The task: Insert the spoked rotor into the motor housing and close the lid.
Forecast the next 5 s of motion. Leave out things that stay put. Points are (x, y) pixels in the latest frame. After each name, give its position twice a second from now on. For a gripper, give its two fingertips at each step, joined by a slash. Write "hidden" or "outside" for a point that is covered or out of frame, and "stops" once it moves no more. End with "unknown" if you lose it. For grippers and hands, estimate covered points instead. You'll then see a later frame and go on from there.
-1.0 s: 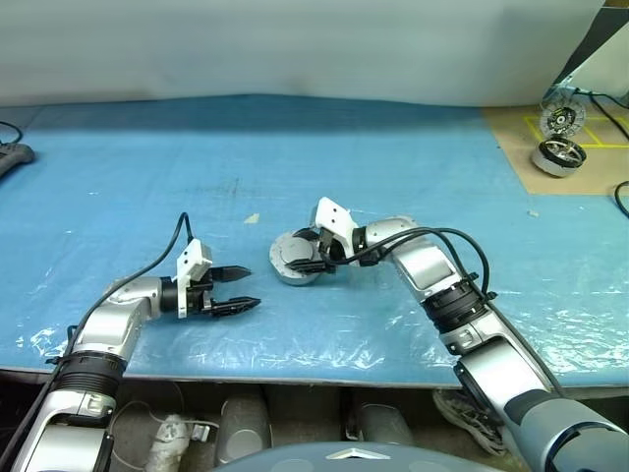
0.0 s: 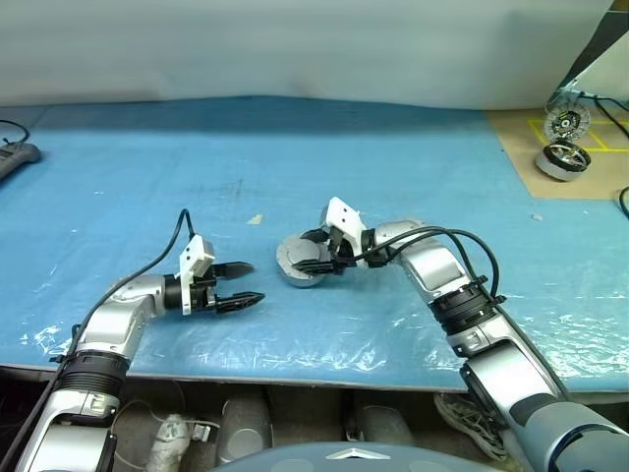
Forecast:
round silver motor housing with lid: (303, 261) (301, 260) (298, 260) (299, 260) (301, 261) (302, 262) (305, 262) (309, 260) (313, 258) (312, 256) (303, 248)
left gripper: (255, 267)/(265, 295) (255, 268)/(266, 295) (258, 266)/(268, 294) (267, 264)/(276, 280) (279, 260)/(285, 262) (283, 260)/(288, 254) (282, 265)/(287, 260) (288, 266)/(293, 262) (292, 265)/(298, 260) (290, 261)/(296, 256) (285, 265)/(291, 261)
right gripper: (299, 237)/(292, 265) (299, 237)/(291, 266) (296, 236)/(287, 265) (297, 237)/(287, 265) (299, 238)/(289, 267) (299, 239)/(289, 268) (306, 241)/(297, 265) (338, 244)/(331, 250) (349, 265)/(344, 261) (320, 267)/(314, 262) (321, 261)/(316, 255)

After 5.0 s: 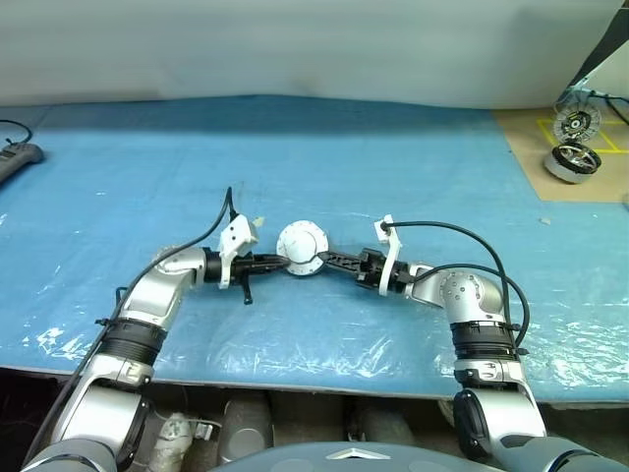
round silver motor housing with lid: (303, 248) (301, 245) (313, 197) (307, 187) (303, 191) (305, 195) (296, 188) (306, 195) (286, 196) (266, 197) (250, 199)
left gripper: (285, 265)/(291, 261) (287, 244)/(293, 237) (265, 195)/(271, 186) (274, 197)/(280, 184) (300, 189)/(310, 173) (306, 193)/(316, 178) (294, 185)/(303, 169) (305, 193)/(314, 178) (283, 196)/(292, 177) (260, 199)/(269, 176) (226, 198)/(241, 169)
right gripper: (321, 261)/(316, 255) (318, 261)/(313, 254) (329, 221)/(326, 210) (324, 213)/(320, 201) (321, 215)/(317, 204) (323, 217)/(318, 206) (317, 208)/(313, 197) (323, 206)/(318, 191) (325, 211)/(320, 199) (326, 216)/(321, 207) (328, 221)/(323, 214)

